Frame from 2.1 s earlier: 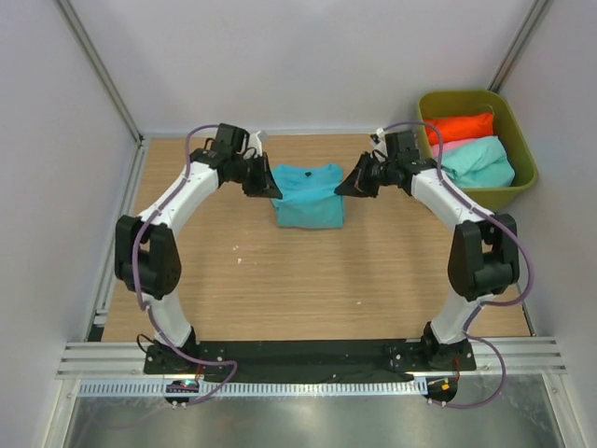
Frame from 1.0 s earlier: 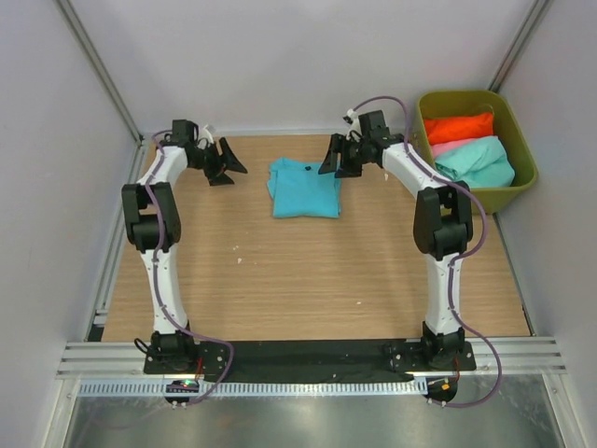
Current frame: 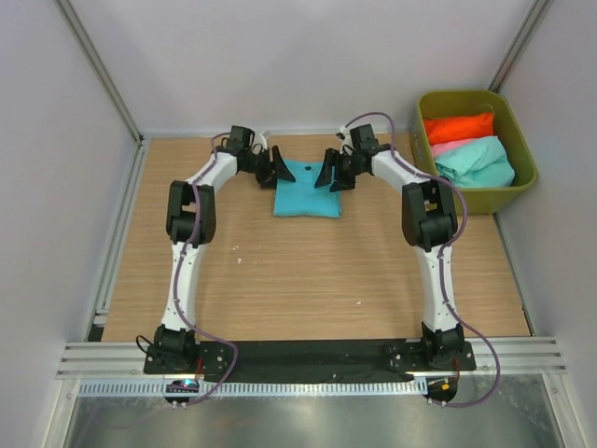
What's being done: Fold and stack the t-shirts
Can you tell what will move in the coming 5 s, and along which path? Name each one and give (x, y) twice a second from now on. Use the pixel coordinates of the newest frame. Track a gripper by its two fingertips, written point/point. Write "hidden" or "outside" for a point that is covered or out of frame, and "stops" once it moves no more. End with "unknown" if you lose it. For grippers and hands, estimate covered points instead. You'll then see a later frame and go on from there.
turquoise t-shirt: (307, 189) (287, 189) (232, 192) (187, 191) (166, 183) (157, 176) (155, 174) (153, 172) stops
robot's left gripper: (286, 187)/(295, 180) (278, 188)/(278, 187) (208, 191)/(209, 191) (153, 182)/(154, 182) (142, 177)/(143, 177) (139, 168)/(140, 168) (141, 165)/(141, 165) (137, 165)/(138, 165) (132, 166)/(133, 166) (133, 163)/(134, 163) (121, 141)/(148, 144)
robot's right gripper: (315, 187)/(329, 190) (320, 179)/(336, 180) (337, 140)/(354, 137) (338, 149)/(355, 146) (340, 154)/(358, 150) (337, 157)/(354, 152) (327, 162)/(346, 154) stops

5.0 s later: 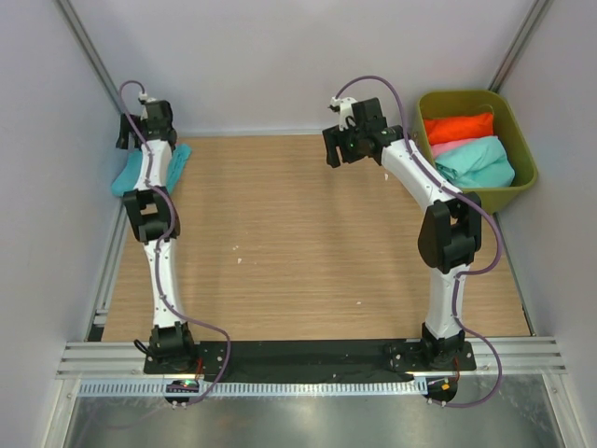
robot's left gripper: (120, 145)/(147, 148) (189, 99)/(223, 106) (235, 160)/(263, 162) (233, 150)/(262, 168) (235, 134)/(269, 147) (226, 104)/(264, 115) (221, 111)/(259, 121) (218, 111)/(256, 122) (209, 108)/(247, 119) stops
robot's right gripper: (328, 162)/(347, 154) (347, 164)/(376, 153) (365, 182)/(396, 172) (364, 169)/(398, 163) (371, 174)/(405, 165) (369, 171)/(401, 162) (367, 161)/(401, 153) (370, 153)/(404, 145) (368, 143)/(403, 135) stops

